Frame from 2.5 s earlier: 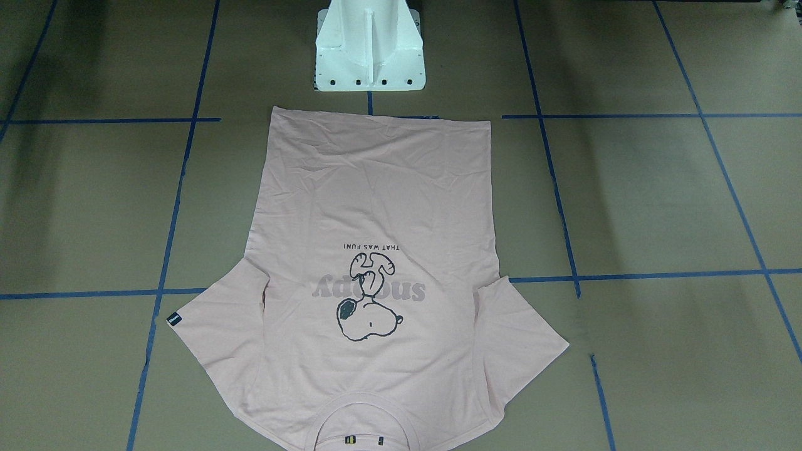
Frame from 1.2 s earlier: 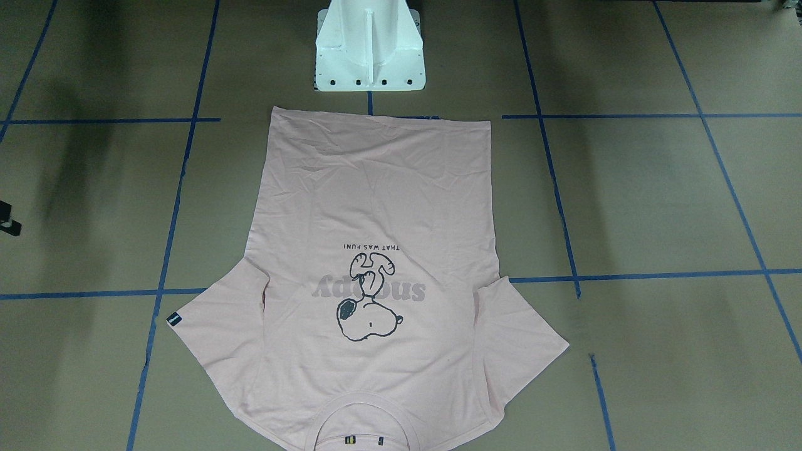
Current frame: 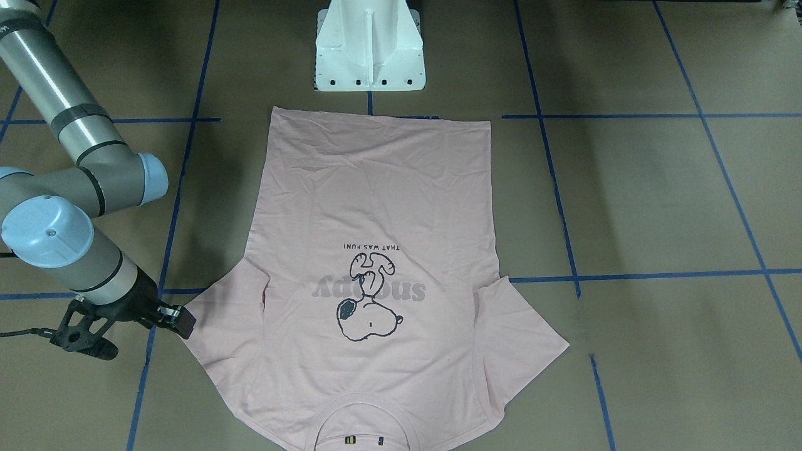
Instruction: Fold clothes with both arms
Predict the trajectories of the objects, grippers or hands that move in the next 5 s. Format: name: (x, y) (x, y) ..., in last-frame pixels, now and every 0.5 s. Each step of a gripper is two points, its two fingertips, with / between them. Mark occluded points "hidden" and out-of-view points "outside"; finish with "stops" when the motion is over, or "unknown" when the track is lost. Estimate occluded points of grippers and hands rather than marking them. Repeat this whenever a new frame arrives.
robot's left gripper: outside outside outside outside outside outside (799, 214)/(762, 196) (683, 269)/(641, 258) (599, 304)/(556, 301) (587, 335)/(546, 334) (582, 347)/(555, 346)
robot's right gripper: (189, 337)/(152, 328) (189, 337)/(160, 330) (175, 332)/(171, 331) (193, 326)/(192, 326) (260, 333)/(260, 333) (275, 350)/(274, 350) (284, 359)/(267, 355) (281, 347)/(236, 335) (259, 307)/(214, 300) (253, 298)/(208, 292) (251, 298)/(206, 292)

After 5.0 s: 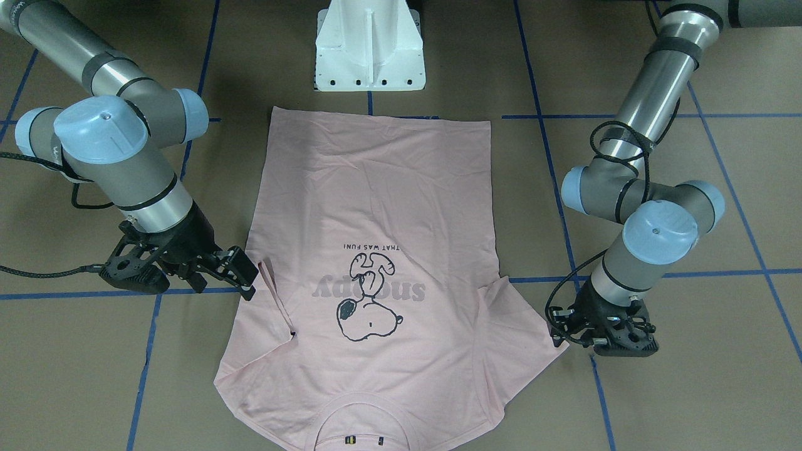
robot's left gripper: (582, 347)/(555, 345) (578, 351)/(556, 349) (556, 352)/(556, 352) (509, 341)/(509, 341) (465, 351)/(464, 351) (452, 359)/(452, 359) (446, 349)/(423, 350) (459, 274)/(430, 269) (495, 221)/(466, 214) stops
robot's right gripper: (251, 298)/(206, 292) (251, 299)/(206, 293) (252, 299)/(207, 293) (253, 298)/(208, 292) (253, 299)/(208, 292) (253, 299)/(208, 293) (260, 298)/(214, 292) (314, 232)/(274, 226) (323, 139)/(290, 132) (303, 111)/(278, 99) (297, 115)/(276, 102)

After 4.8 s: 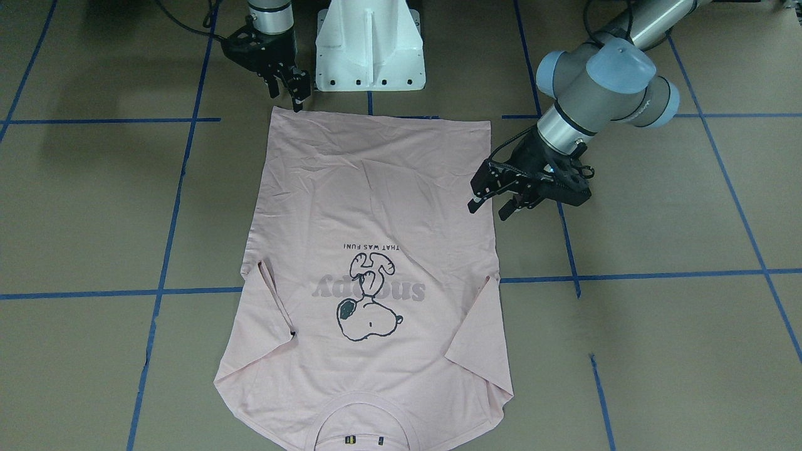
robot's left gripper: (499, 220)/(470, 212) (499, 220)/(469, 212) (499, 220)/(469, 212) (499, 220)/(469, 212) (499, 218)/(469, 210) (511, 173)/(485, 171) (502, 137)/(476, 141) (498, 122)/(474, 128) (493, 119)/(473, 126) (496, 123)/(476, 131) (492, 125)/(479, 131)
robot's right gripper: (298, 113)/(276, 100) (295, 116)/(275, 104) (291, 119)/(272, 108) (284, 120)/(270, 111) (280, 114)/(279, 114) stops

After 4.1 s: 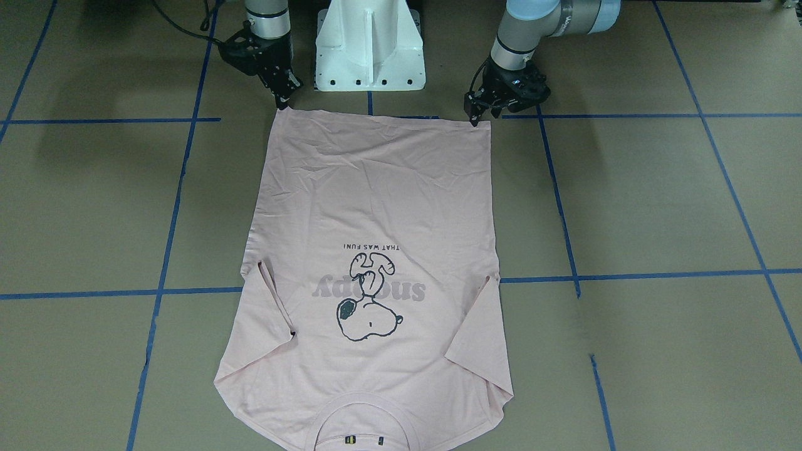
pink Snoopy T-shirt: (371, 291) (371, 291) (371, 291) (371, 291) (370, 275) (369, 258) (371, 275) (373, 298) (373, 301) stops
robot's left gripper: (493, 119)/(473, 127) (496, 124)/(477, 132) (488, 127)/(483, 129) (478, 119)/(477, 119) (461, 88)/(461, 88) (463, 77)/(462, 77) (480, 156)/(479, 156) (516, 213)/(516, 213) (522, 225)/(522, 225) (523, 247)/(523, 248) (525, 268)/(525, 268)
robot's right gripper: (283, 111)/(282, 111) (283, 111)/(283, 111) (283, 111)/(282, 111) (280, 111)/(280, 110) (261, 91)/(261, 91) (258, 97)/(258, 97) (268, 176)/(267, 176) (232, 245)/(231, 245) (219, 265)/(218, 265) (228, 289)/(227, 288) (232, 317)/(231, 317)

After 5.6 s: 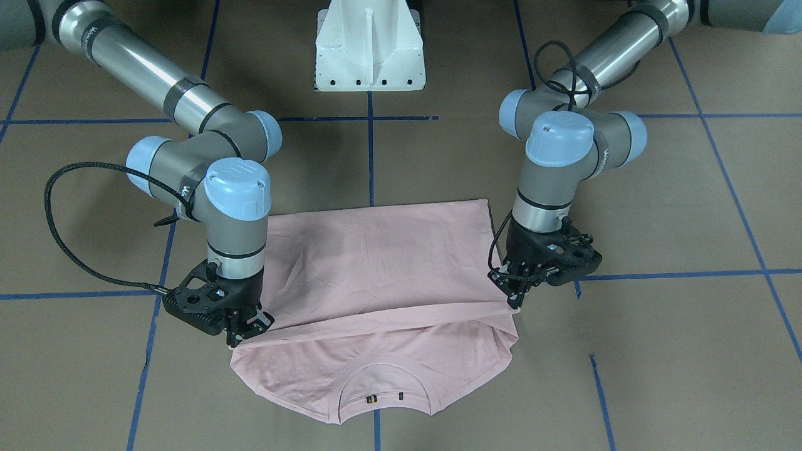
pink Snoopy T-shirt: (376, 307) (376, 307) (376, 308) (376, 308) (376, 308) (376, 308) (376, 308) (376, 308) (362, 284) (341, 247) (326, 214)
robot's left gripper: (513, 307)/(513, 308) (518, 320)/(518, 320) (521, 321)/(519, 322) (536, 310)/(505, 321) (531, 298)/(492, 308) (534, 295)/(495, 305) (533, 295)/(494, 305) (532, 295)/(494, 305) (528, 294)/(490, 304) (492, 266)/(455, 272) (456, 210)/(422, 216)
robot's right gripper: (236, 346)/(235, 345) (239, 356)/(238, 355) (239, 357)/(238, 357) (262, 355)/(232, 341) (263, 277)/(225, 264) (266, 246)/(235, 232) (264, 242)/(239, 231) (254, 238)/(246, 234) (250, 201)/(249, 201) (265, 103)/(265, 103) (272, 79)/(258, 74)

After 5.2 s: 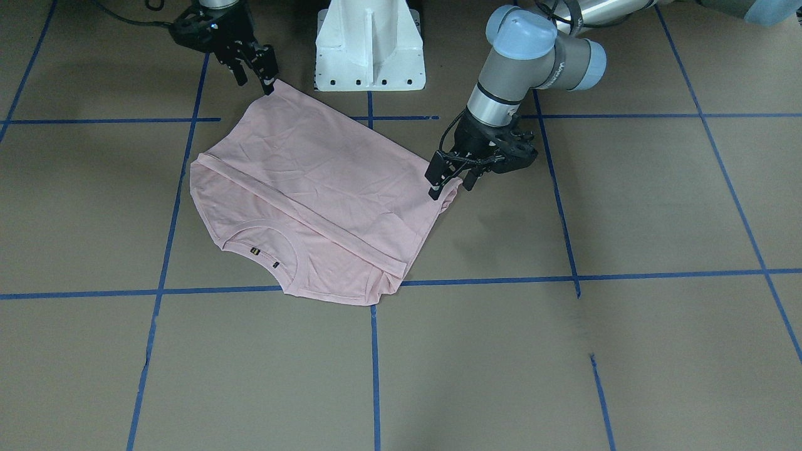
pink Snoopy T-shirt: (318, 199) (318, 199) (318, 199) (320, 200) (322, 200) (342, 215) (373, 246) (393, 271) stops
robot's left gripper: (465, 191)/(432, 199) (467, 186)/(439, 195) (465, 185)/(442, 193) (465, 186)/(447, 192) (463, 187)/(463, 188) (484, 221)/(484, 222) (503, 328)/(502, 328) (511, 372)/(492, 378) (524, 320)/(501, 323) (521, 310)/(499, 314) (519, 309)/(497, 312)
robot's right gripper: (269, 97)/(245, 89) (262, 129)/(227, 119) (267, 135)/(232, 125) (271, 140)/(236, 130) (273, 141)/(238, 130) (279, 142)/(244, 131) (279, 142)/(244, 131) (296, 142)/(261, 132) (342, 146)/(310, 135) (352, 156)/(328, 144) (349, 162)/(328, 151)

